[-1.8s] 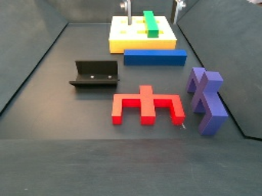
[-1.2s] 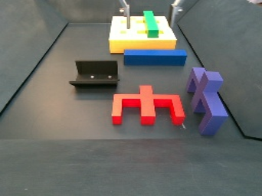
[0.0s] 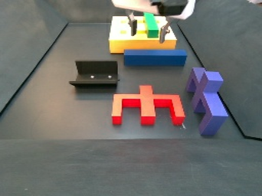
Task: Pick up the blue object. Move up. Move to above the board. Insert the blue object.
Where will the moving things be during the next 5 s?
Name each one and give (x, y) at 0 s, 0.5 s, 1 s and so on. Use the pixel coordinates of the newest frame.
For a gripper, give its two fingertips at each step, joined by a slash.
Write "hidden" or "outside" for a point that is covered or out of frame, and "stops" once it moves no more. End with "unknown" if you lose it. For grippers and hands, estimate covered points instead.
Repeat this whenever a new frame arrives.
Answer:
gripper: (134, 34)/(160, 41) (138, 37)/(156, 47) (145, 38)/(156, 49) (156, 41)/(161, 53) (157, 45)/(160, 57) (155, 49)/(159, 62) (154, 52)/(158, 65) (155, 53)/(158, 65) (156, 54)/(157, 60) (154, 54)/(156, 60) (153, 53)/(154, 59)

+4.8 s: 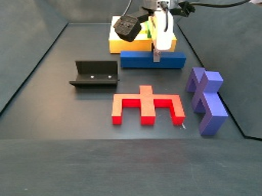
blue rectangular bar: (153, 60) (153, 52) (154, 44) hidden hidden hidden hidden hidden hidden hidden (137, 1)
gripper: (154, 54)/(155, 60) (153, 53)/(155, 59) (155, 39)/(157, 44) outside outside outside outside outside outside outside outside

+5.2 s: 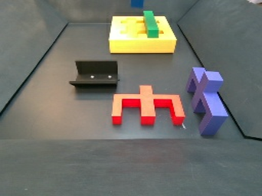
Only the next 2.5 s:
blue rectangular bar: (137, 1) (135, 11) (134, 18) (133, 23) stops
gripper: outside (128, 5)/(138, 5) (128, 14)/(138, 15) (126, 18)/(135, 18) (125, 18)/(135, 18) (127, 20)/(136, 21)

